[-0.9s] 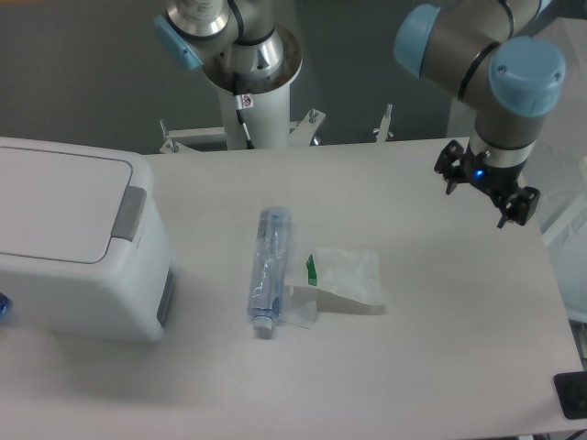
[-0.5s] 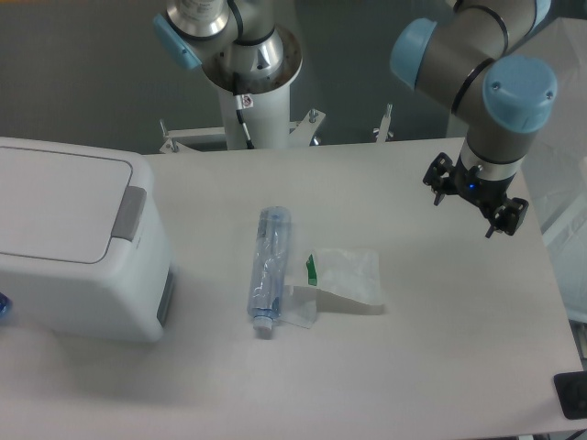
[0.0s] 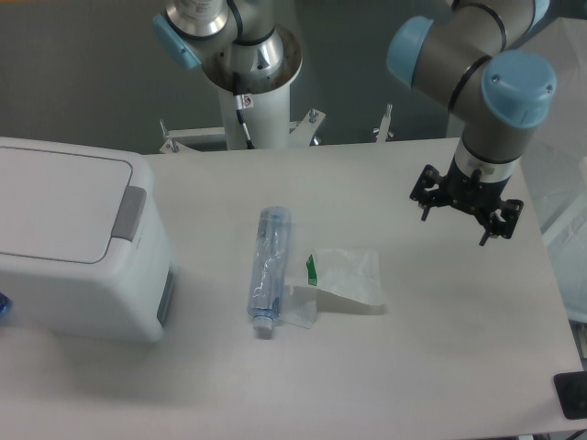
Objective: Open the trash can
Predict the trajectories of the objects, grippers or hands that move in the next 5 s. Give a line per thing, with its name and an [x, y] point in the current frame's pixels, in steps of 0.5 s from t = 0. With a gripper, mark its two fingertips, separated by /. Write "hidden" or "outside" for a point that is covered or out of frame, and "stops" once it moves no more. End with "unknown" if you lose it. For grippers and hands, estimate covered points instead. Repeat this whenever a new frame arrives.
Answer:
white trash can lid: [55, 203] [55, 203] [55, 203] [55, 203] [55, 203] [55, 203] [55, 203] [55, 203] [55, 203] [55, 203] [39, 180]
gripper: [481, 238]/[427, 217] [430, 232]/[373, 215] [317, 228]/[256, 208] [183, 215]/[114, 189] [205, 234]/[136, 209] [226, 232]/[159, 211] [227, 232]/[161, 213] [212, 230]/[146, 212] [201, 231]/[135, 213] [197, 234]/[132, 216] [199, 236]/[134, 218]

